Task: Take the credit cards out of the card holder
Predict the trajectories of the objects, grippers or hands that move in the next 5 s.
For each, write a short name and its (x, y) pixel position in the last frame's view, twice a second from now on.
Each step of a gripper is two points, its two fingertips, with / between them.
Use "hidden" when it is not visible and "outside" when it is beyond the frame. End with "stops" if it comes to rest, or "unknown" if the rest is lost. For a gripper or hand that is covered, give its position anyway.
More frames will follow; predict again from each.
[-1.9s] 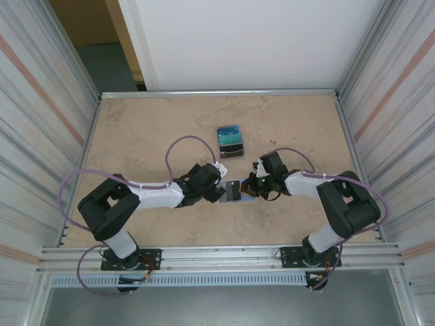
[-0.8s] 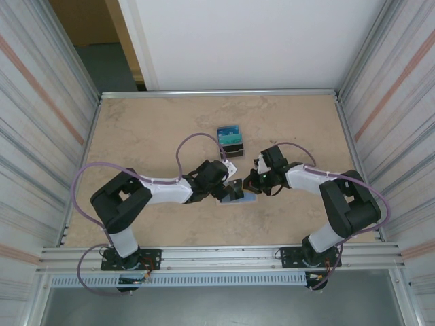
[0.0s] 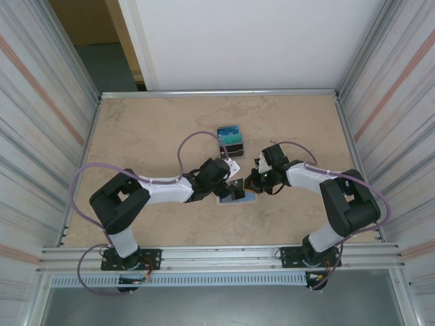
black credit card: (237, 190) (236, 189) (235, 190) (238, 187) (239, 178) (231, 170) (227, 171) (223, 173) (222, 174) (222, 172) (216, 162)
robot's left gripper: (217, 165)/(232, 183) (218, 167)/(232, 185) (216, 168)/(231, 185) (214, 166)/(230, 183) (201, 147)/(223, 163) (193, 145)/(212, 163) (195, 147)/(207, 165) (205, 154)/(212, 171) (213, 160)/(215, 173) (218, 172)/(218, 173) (213, 165)/(213, 166)
robot's right gripper: (245, 187)/(245, 187) (242, 186)/(243, 187) (237, 187)/(239, 188) (239, 187)/(239, 187) (245, 177)/(245, 177) (235, 168)/(235, 168) (226, 169)/(226, 169) (224, 171)/(224, 171) (222, 172)/(222, 172) (224, 173)/(225, 172) (232, 169)/(246, 159)

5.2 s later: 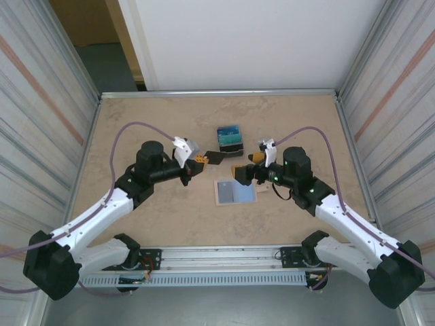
black credit card: (214, 158) (215, 147) (216, 151) (222, 160) (232, 170) (236, 165) (235, 151) (234, 142) (235, 142) (233, 145) (232, 146)
robot's left gripper: (207, 160)/(208, 160) (208, 151)/(208, 152) (211, 154)/(212, 154) (205, 143)/(213, 156) (228, 156)/(230, 172) (232, 170)/(232, 170) (226, 147)/(227, 148) (233, 140)/(233, 140) (232, 140)/(232, 141) (231, 143)/(231, 143) (230, 145)/(230, 145)
robot's right gripper: (233, 165)/(249, 156) (222, 159)/(231, 154) (218, 150)/(219, 149) (225, 159)/(225, 159) (235, 172)/(235, 172) (236, 175)/(240, 167) (244, 162)/(264, 151) (254, 156)/(277, 150) (256, 155)/(280, 150) stops

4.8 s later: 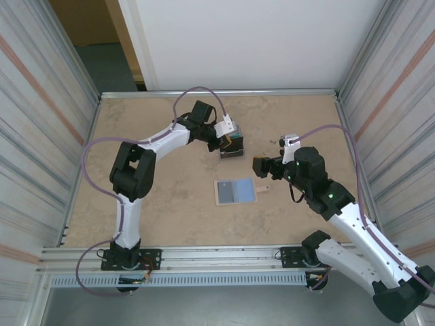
robot's left gripper: (230, 141)/(230, 142) (230, 143)/(230, 146) (228, 141)/(229, 146) (205, 128)/(219, 148) (168, 141)/(191, 151) (151, 152)/(176, 155) (149, 154)/(174, 156) (150, 155)/(175, 157) (150, 156)/(175, 159) (151, 154)/(176, 156) (156, 154)/(181, 158)
robot's right gripper: (257, 155)/(281, 151) (257, 156)/(281, 151) (256, 156)/(280, 152) (252, 156)/(276, 155) (230, 175)/(246, 173) (220, 187)/(229, 184) (219, 195)/(228, 192) (219, 196)/(228, 193) (225, 193)/(228, 193) (222, 196)/(223, 196) (229, 192)/(233, 191)

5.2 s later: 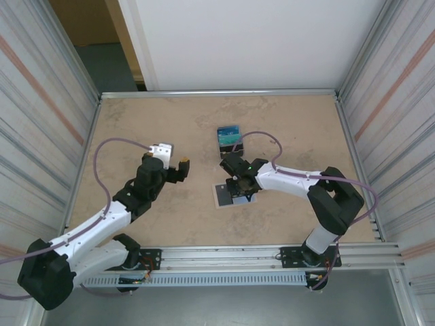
robot's left gripper: (159, 153)/(184, 158) (177, 158)/(200, 168) (191, 170)/(212, 182) (197, 172)/(218, 184) (197, 176)/(217, 188) stops
robot's right gripper: (235, 190)/(238, 189) (249, 188)/(254, 188) (249, 184)/(253, 184) (234, 186)/(237, 186) (232, 190)/(235, 191) (230, 188)/(233, 189) (230, 191)/(233, 191) (229, 190)/(231, 191) (229, 189)/(230, 190) stops

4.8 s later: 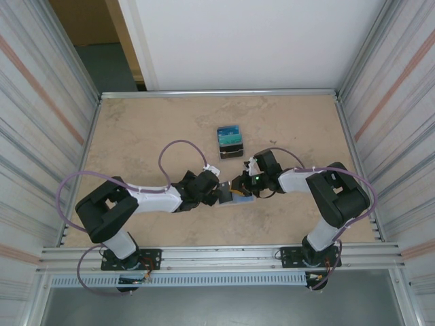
black credit card: (224, 192) (223, 192) (223, 192) (226, 191) (229, 191) (231, 192) (231, 192) (231, 191) (231, 191) (231, 191) (235, 187)
robot's left gripper: (196, 177)/(215, 189) (195, 176)/(215, 189) (195, 176)/(215, 189) (195, 176)/(215, 189) (195, 176)/(214, 188) (195, 173)/(215, 187) (211, 167)/(228, 184) (211, 170)/(227, 188) stops
robot's right gripper: (230, 188)/(232, 189) (229, 186)/(230, 187) (230, 187)/(230, 187) (234, 187)/(234, 187) (237, 189)/(237, 189) (239, 189)/(239, 189) (239, 188)/(239, 188) (241, 188)/(241, 188) (241, 185)/(242, 185) (235, 185)/(237, 186) (236, 188)/(237, 188)

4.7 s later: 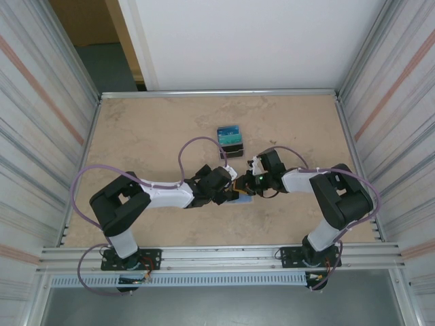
black credit card: (231, 191) (238, 184) (244, 178) (233, 178) (224, 178) (225, 180) (222, 175) (206, 162) (203, 155) (204, 150) (208, 151)
robot's left gripper: (211, 171)/(226, 189) (209, 169)/(225, 186) (199, 153)/(220, 168) (187, 143)/(208, 160) (207, 158)/(212, 176) (217, 176)/(217, 179) (216, 175)/(216, 176) (198, 164)/(198, 164) (194, 158)/(194, 158) (200, 157)/(200, 157) (196, 152)/(200, 155)
robot's right gripper: (233, 187)/(235, 188) (242, 186)/(242, 187) (246, 176)/(246, 176) (232, 175)/(232, 175) (225, 175)/(225, 175) (225, 178)/(225, 178) (229, 171)/(233, 163) (234, 158)/(243, 152) (224, 150)/(232, 148) (210, 154)/(213, 152) (211, 153)/(211, 153)

